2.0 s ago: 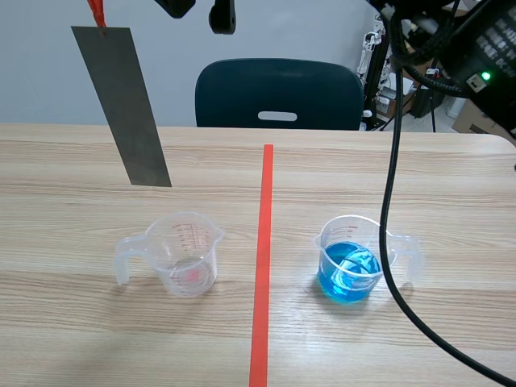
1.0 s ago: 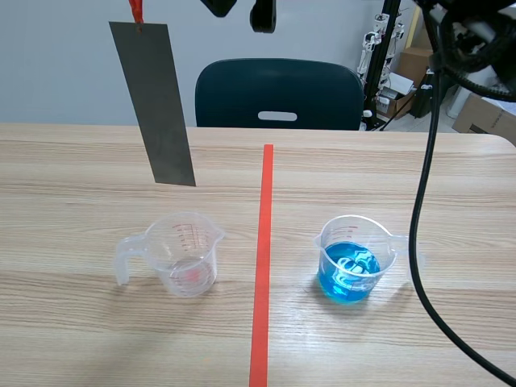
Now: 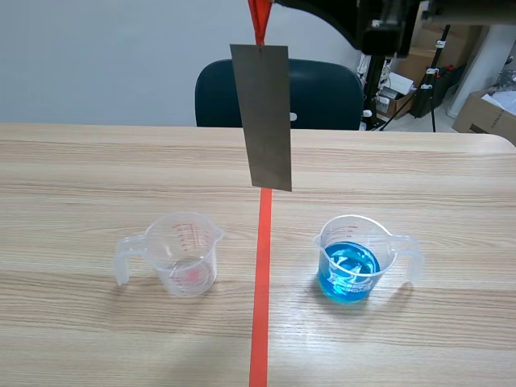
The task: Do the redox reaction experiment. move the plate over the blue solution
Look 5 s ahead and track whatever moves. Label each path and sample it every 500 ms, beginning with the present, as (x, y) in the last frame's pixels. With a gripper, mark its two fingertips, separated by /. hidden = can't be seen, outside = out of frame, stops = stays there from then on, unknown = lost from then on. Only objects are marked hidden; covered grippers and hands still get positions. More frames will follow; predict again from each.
metal plate with red ribbon: (264, 113) (325, 124) (378, 122) (401, 110) (404, 112) (394, 123) (390, 133) (392, 141) stops
robot's left gripper: outside outside/(62, 361) (74, 249)/(89, 264) (162, 244)/(162, 244) (219, 217)/(219, 217) (281, 193)/(281, 193) (299, 182)/(299, 182) (299, 178)/(299, 178) (306, 166)/(306, 166) (321, 164)/(321, 164) (321, 164)/(321, 164)
robot's right gripper: outside outside outside outside outside outside outside (449, 5)/(449, 4) (448, 13)/(448, 12) (449, 8)/(450, 7) (449, 8)/(450, 7)

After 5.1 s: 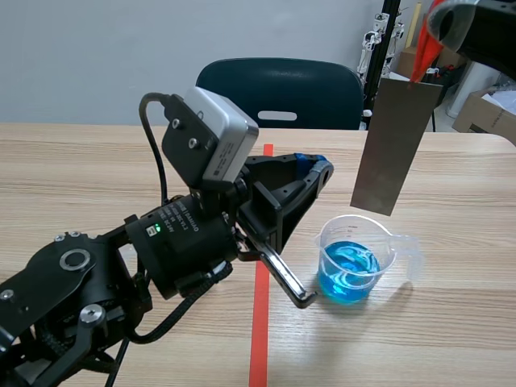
robot's left gripper: (321, 164)/(321, 164) (321, 164)/(321, 164) (321, 164)/(321, 164) (321, 164)/(321, 164) (321, 164)/(321, 164) (321, 164)/(321, 164) (321, 164)/(321, 164) (321, 164)/(321, 164) (321, 164)/(321, 164) (321, 164)/(321, 164) (319, 174)/(319, 174)
robot's right gripper: (449, 8)/(450, 7) outside stops

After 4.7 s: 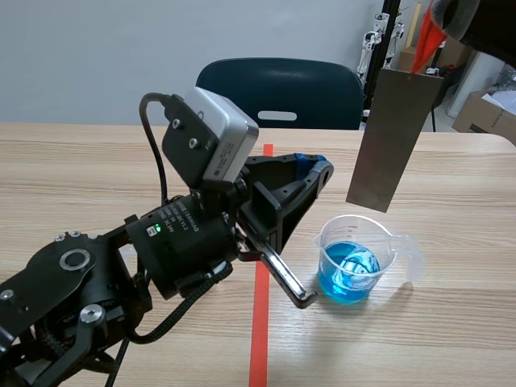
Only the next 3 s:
robot's left gripper: (321, 164)/(321, 164) (318, 181)/(318, 181) (316, 192)/(316, 192) stops

